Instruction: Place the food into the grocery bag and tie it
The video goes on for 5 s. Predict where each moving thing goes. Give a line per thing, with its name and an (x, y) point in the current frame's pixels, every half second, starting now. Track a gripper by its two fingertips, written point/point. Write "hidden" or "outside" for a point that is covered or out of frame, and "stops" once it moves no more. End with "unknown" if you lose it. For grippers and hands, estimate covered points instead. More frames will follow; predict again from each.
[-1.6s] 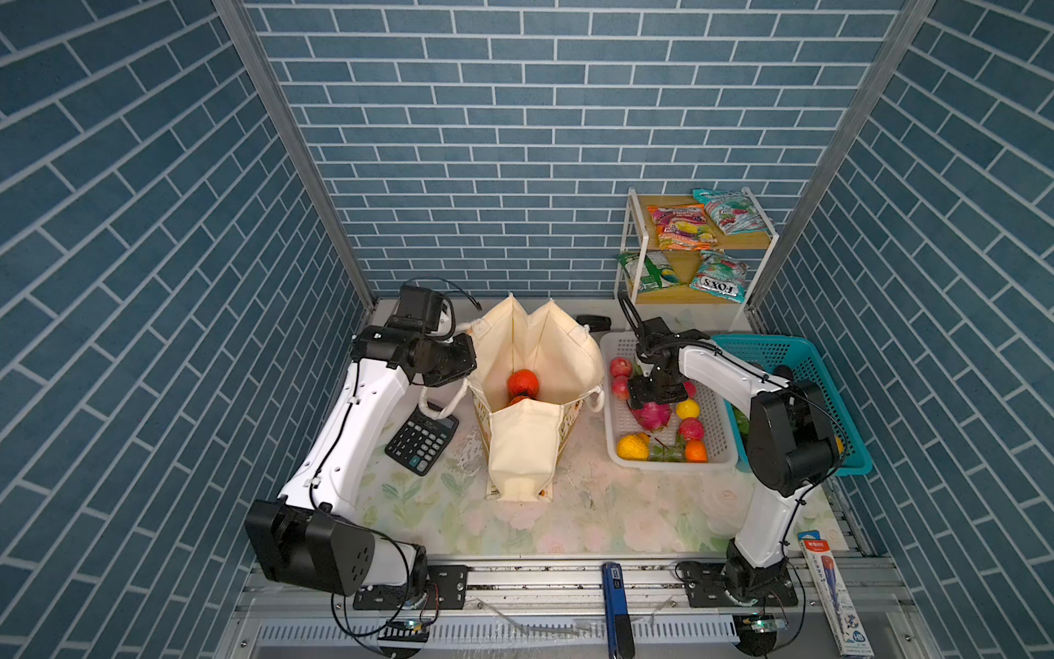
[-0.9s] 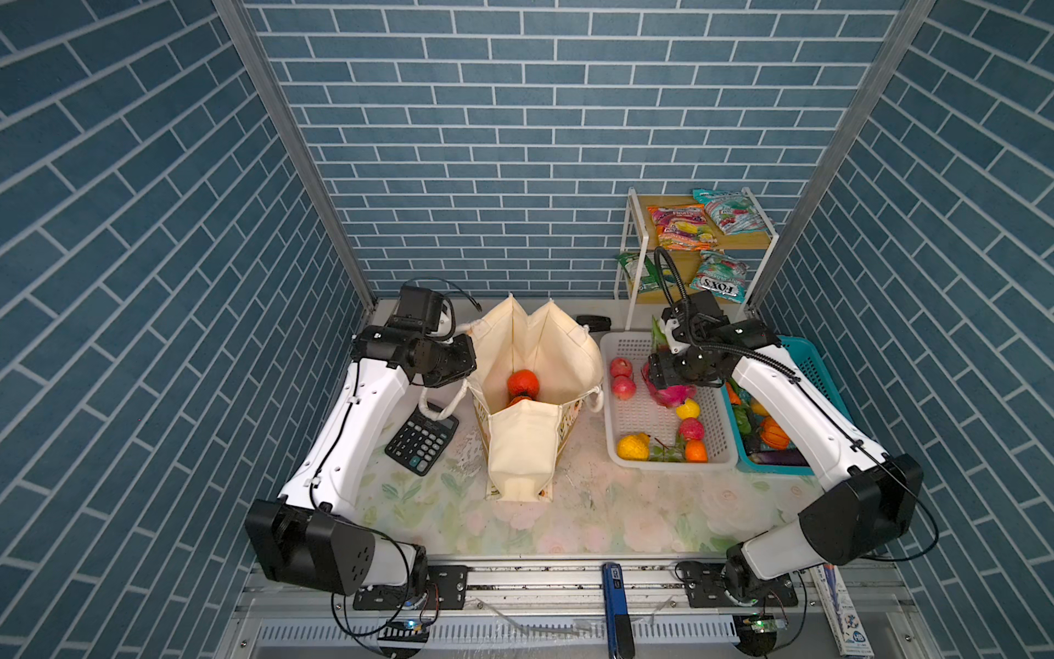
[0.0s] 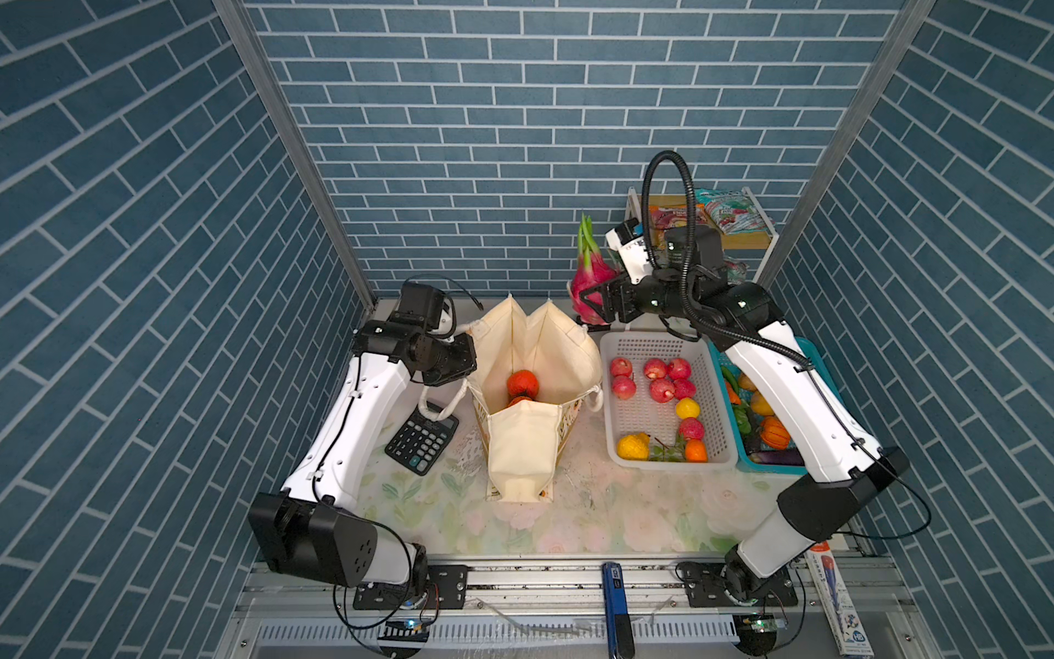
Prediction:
pink dragon fruit: (591, 287) (559, 311) (527, 336) (524, 356) (525, 371) (530, 376) stops
robot's right gripper: (582, 296)/(608, 282) (528, 316)/(549, 300) (519, 347)/(538, 330) (515, 371)/(532, 352) (523, 389)/(539, 371) (529, 397)/(546, 379) (526, 404)/(548, 379) (527, 370)/(553, 341) (601, 306)/(643, 286) (742, 341)/(791, 356) (775, 395)/(812, 426)

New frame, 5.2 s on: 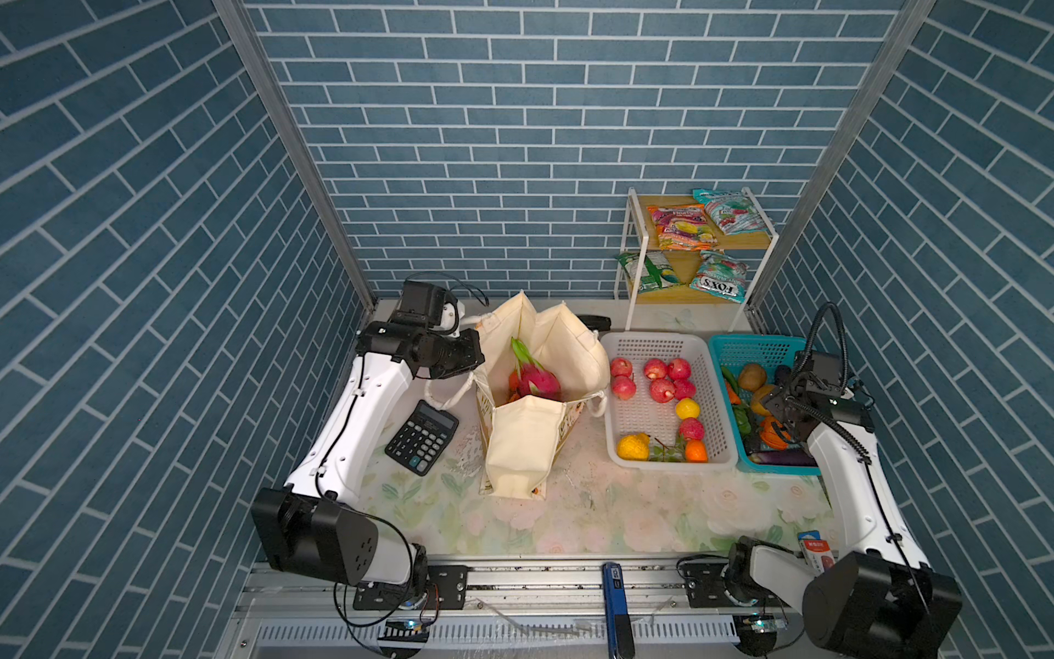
small orange pumpkin: (776, 433) (776, 433) (776, 433) (776, 433) (777, 431) (791, 416) (767, 384) (689, 344) (603, 343) (548, 353) (541, 371)
robot's right gripper: (780, 403)/(811, 436) (773, 407)/(803, 435) (764, 420)/(791, 442) (765, 418)/(790, 437) (770, 421)/(787, 435) (789, 404)/(806, 418) (766, 375)/(779, 389) (688, 336)/(702, 345) (593, 320)/(607, 319) (544, 352)/(556, 344) (541, 373)/(550, 364)

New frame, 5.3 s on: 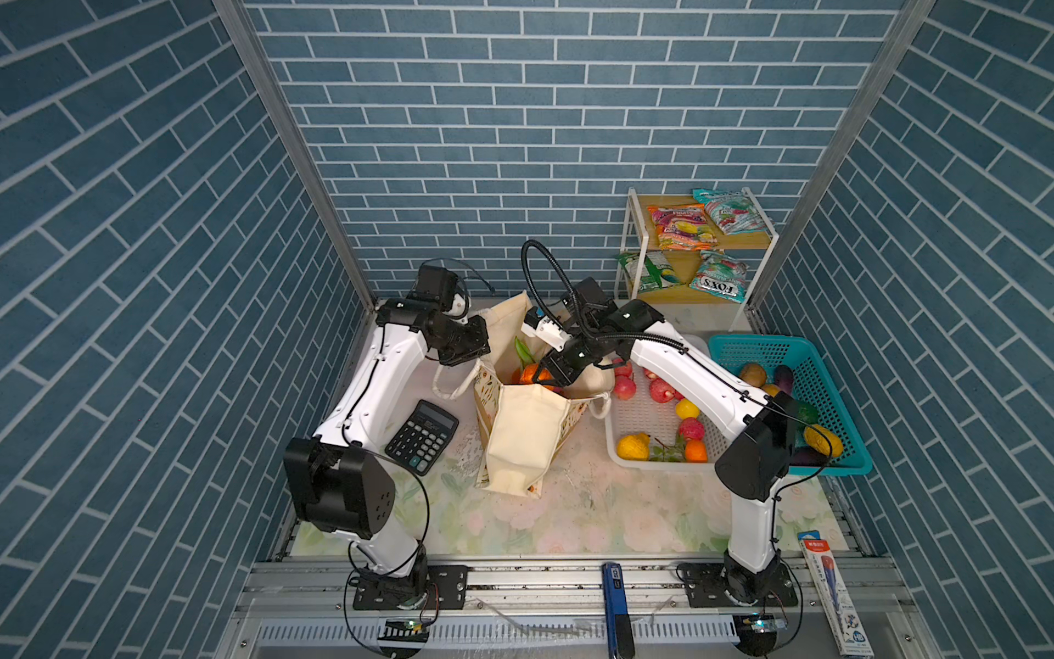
robot's right gripper: (535, 381)/(544, 372) (534, 397)/(542, 389) (531, 408)/(540, 399) (526, 417)/(546, 394) (542, 365)/(569, 336) (674, 305)/(722, 301) (780, 365)/(823, 387) (791, 390)/(814, 422) (778, 393)/(794, 424) (768, 386)/(780, 420) (761, 376)/(775, 411)

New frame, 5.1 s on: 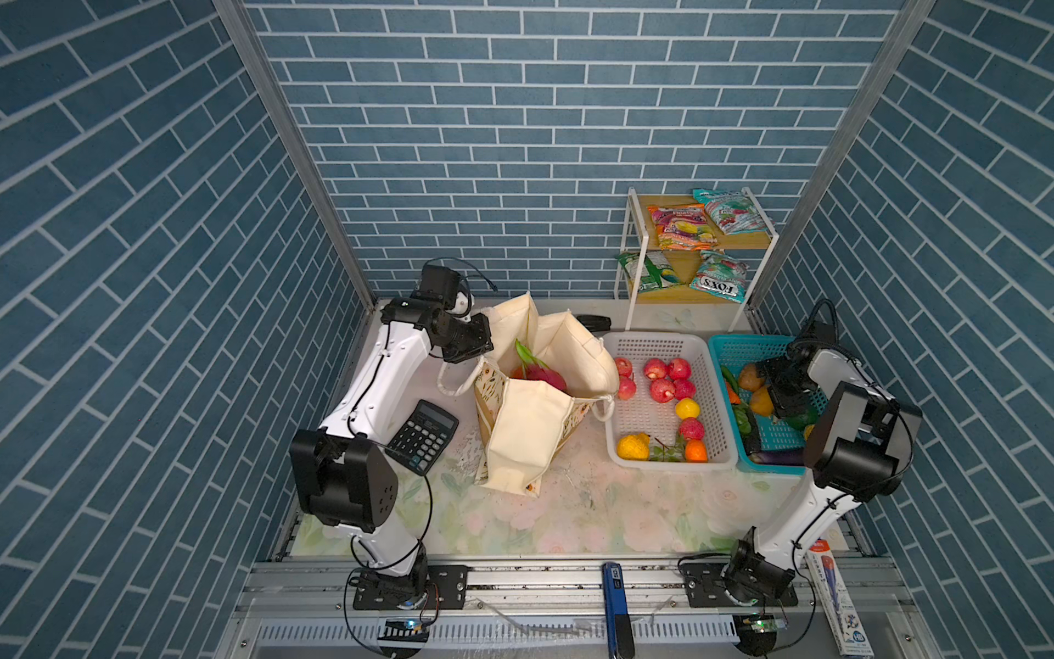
yellow potato: (764, 400) (767, 402) (770, 404) (769, 389) (751, 351) (648, 340) (571, 336) (530, 354) (522, 365) hidden hidden
robot's right gripper: (759, 378)/(773, 412) (759, 392)/(768, 417) (763, 398)/(774, 420) (762, 383)/(771, 400) (742, 343)/(756, 358) (640, 325)/(659, 328) (569, 349)/(584, 344) (530, 366)/(542, 359) (520, 390)/(532, 383) (514, 394)/(540, 375) (563, 331)/(595, 311)

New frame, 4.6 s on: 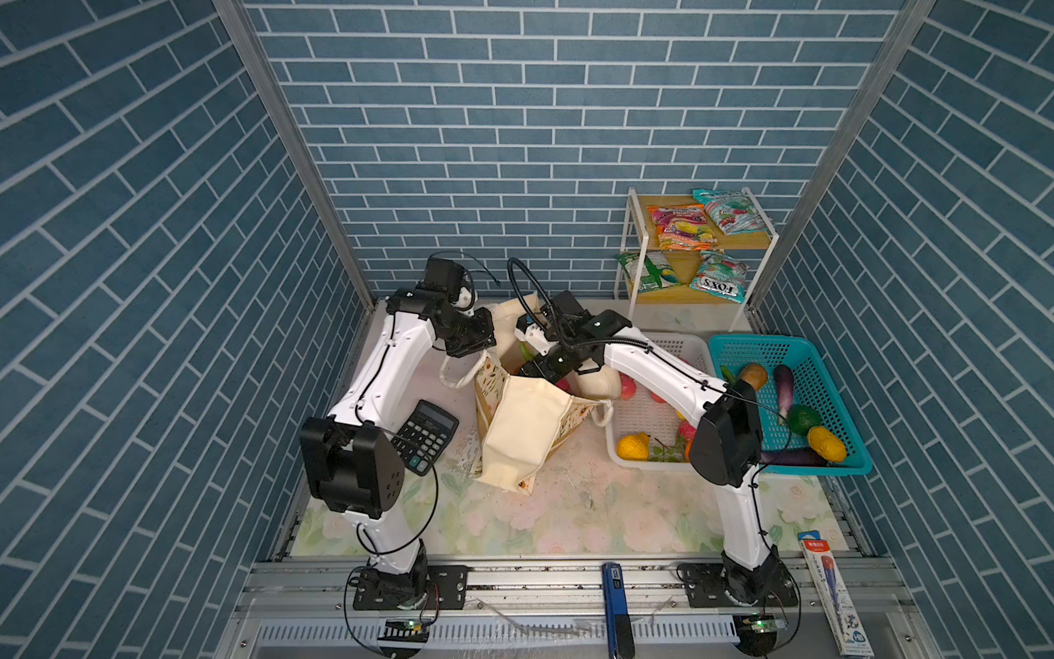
carrot with green leaves: hidden hidden (736, 397) (736, 397) (736, 397) (736, 397) (736, 398) (738, 395) (747, 385) (748, 354) (739, 313)
robot's right gripper: (519, 387)/(545, 367) (598, 317)/(634, 300) (738, 342)/(773, 351) (739, 366)/(760, 379) (733, 374)/(750, 387) (724, 380)/(739, 391) (721, 389)/(736, 399) (728, 393)/(737, 398) (742, 380)/(750, 385) (757, 349)/(764, 355) (751, 308)/(757, 314)

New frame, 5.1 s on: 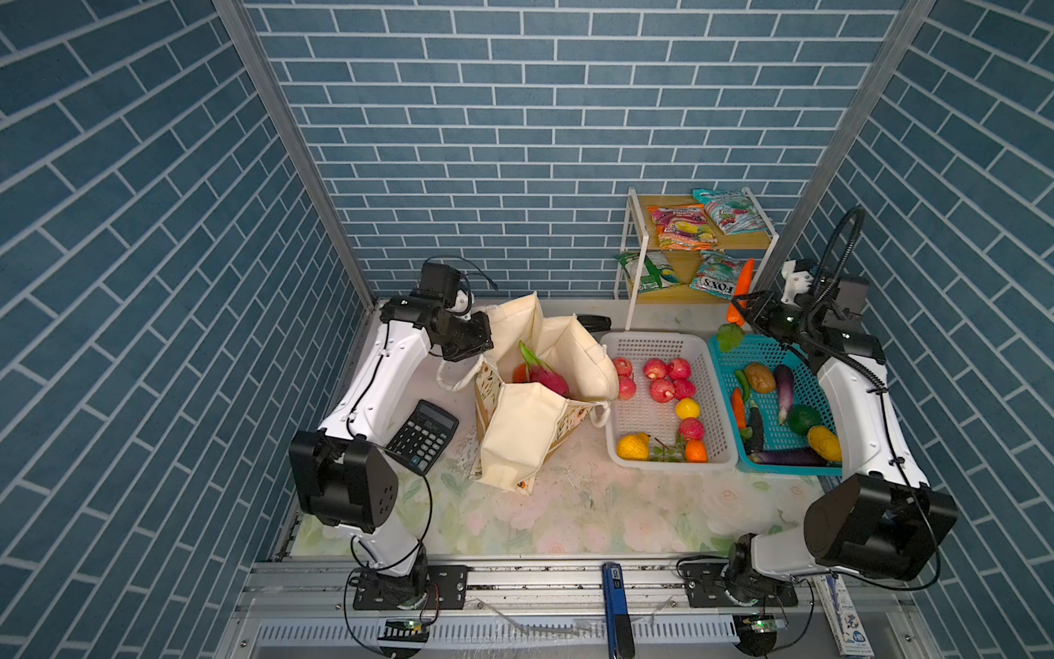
carrot with green leaves: (738, 305) (616, 293) (540, 328) (540, 359) (534, 376) (529, 383) hidden hidden hidden hidden hidden
robot's right gripper: (734, 300)/(740, 305) (612, 295)/(618, 294) (538, 332)/(544, 329) (537, 364)/(542, 361) (538, 395)/(544, 391) (528, 395)/(534, 390) (520, 389)/(543, 367) (547, 343)/(574, 322) (627, 278)/(659, 269) (716, 277)/(745, 283) (769, 308)/(780, 322)

